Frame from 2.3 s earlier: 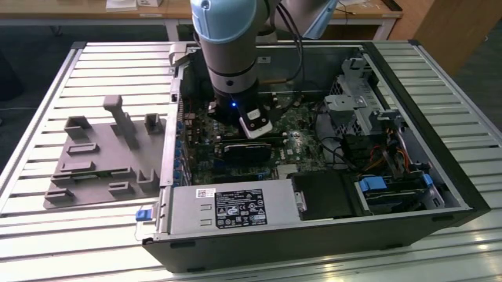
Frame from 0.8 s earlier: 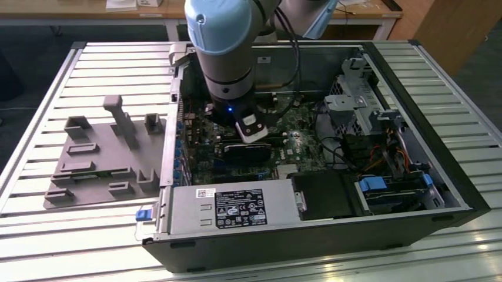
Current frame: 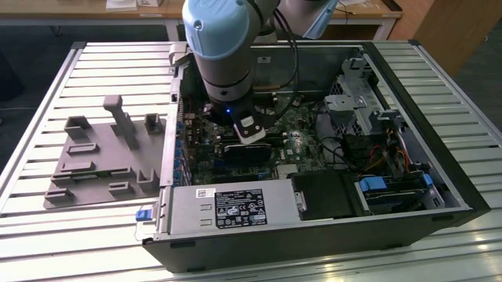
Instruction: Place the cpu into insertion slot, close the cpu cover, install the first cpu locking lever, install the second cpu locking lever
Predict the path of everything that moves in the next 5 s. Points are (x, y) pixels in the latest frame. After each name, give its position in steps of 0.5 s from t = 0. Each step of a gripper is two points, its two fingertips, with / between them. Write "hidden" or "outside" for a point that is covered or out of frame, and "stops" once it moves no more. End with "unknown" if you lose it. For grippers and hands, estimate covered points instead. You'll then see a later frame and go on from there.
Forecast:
gripper: (239, 133)/(238, 133) (238, 133)/(238, 133) (238, 133)/(238, 133) (238, 133)/(238, 133) (238, 131)/(238, 131) (238, 129)/(238, 129) (238, 129)/(238, 129) (238, 129)/(238, 129) (238, 125)/(238, 125) (238, 121)/(238, 121) (238, 118)/(238, 118)

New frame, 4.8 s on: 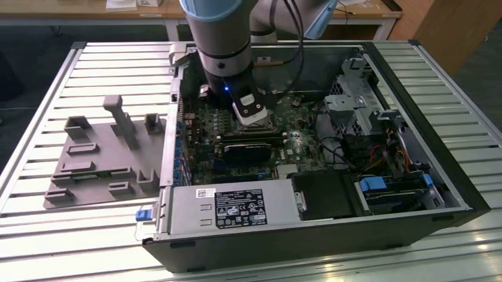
gripper: (238, 119)/(238, 119) (239, 118)/(238, 118) (241, 119)/(241, 119) (247, 120)/(247, 120) (251, 120)/(251, 120) (252, 122)/(252, 122) (251, 124)/(251, 124) (248, 127)/(248, 127) (244, 130)/(244, 130) (241, 132)/(241, 132) (240, 133)/(239, 133)

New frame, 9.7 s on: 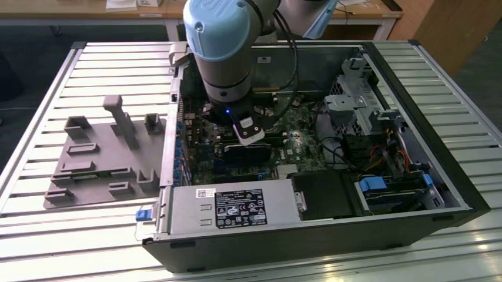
gripper: (238, 133)/(238, 133) (238, 130)/(238, 130) (238, 128)/(238, 128) (238, 127)/(238, 127) (242, 127)/(242, 127) (248, 127)/(248, 127) (251, 126)/(251, 126) (253, 124)/(252, 124) (253, 122)/(253, 122) stops

